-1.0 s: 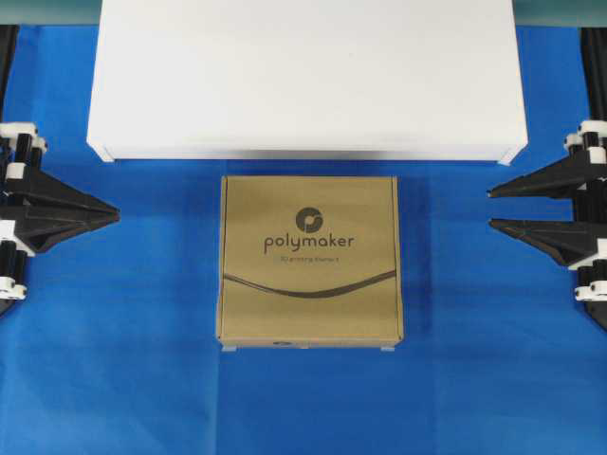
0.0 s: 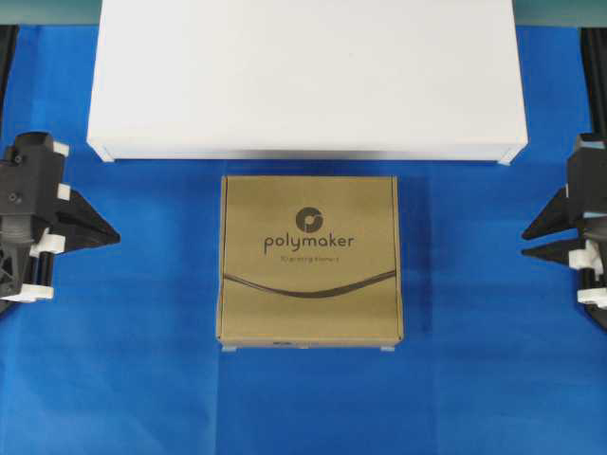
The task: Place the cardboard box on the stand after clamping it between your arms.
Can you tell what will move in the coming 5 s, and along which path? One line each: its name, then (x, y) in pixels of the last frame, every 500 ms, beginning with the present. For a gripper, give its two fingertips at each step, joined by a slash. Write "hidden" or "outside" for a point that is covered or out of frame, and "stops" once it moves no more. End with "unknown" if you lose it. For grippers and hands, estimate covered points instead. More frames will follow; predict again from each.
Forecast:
brown Polymaker cardboard box: (309, 261) (309, 261) (309, 261) (309, 261) (309, 261) (310, 260) (313, 248) (312, 216) (306, 174) (302, 130) (308, 84)
robot's left gripper: (123, 231)/(122, 239) (137, 206)/(133, 268) (173, 218)/(169, 280) (213, 220)/(212, 280) (235, 224)/(234, 283) (239, 224)/(237, 282) (241, 208)/(240, 270) (232, 177)/(231, 247) (229, 150)/(232, 219) (223, 84)/(229, 148) (236, 33)/(244, 96)
robot's right gripper: (515, 247)/(516, 242) (508, 283)/(510, 219) (467, 287)/(470, 227) (414, 287)/(417, 230) (384, 285)/(388, 229) (383, 286)/(386, 229) (388, 276)/(391, 216) (400, 258)/(403, 191) (395, 232)/(400, 166) (382, 159)/(388, 96) (387, 111)/(395, 50)

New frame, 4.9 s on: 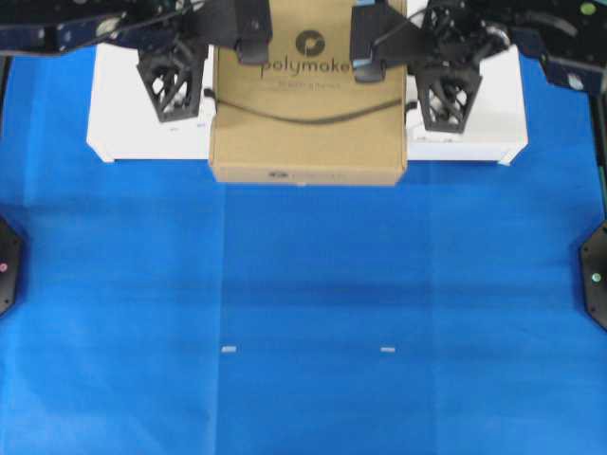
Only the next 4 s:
brown Polymaker cardboard box: (308, 92) (309, 59) (310, 56) (310, 54) (309, 56) (311, 60) stops
robot's left gripper: (235, 46)/(242, 110) (238, 13)/(248, 75) (236, 5)/(247, 67) outside/(253, 57) (232, 5)/(245, 64) (216, 8)/(232, 67) (179, 3)/(196, 64) outside/(169, 66) (114, 20)/(143, 90)
robot's right gripper: (388, 123)/(394, 62) (386, 74)/(393, 15) (380, 68)/(386, 9) (385, 71)/(393, 15) (384, 73)/(390, 16) (398, 73)/(409, 19) (431, 60)/(449, 4) (451, 65)/(482, 7) (488, 85)/(524, 24)

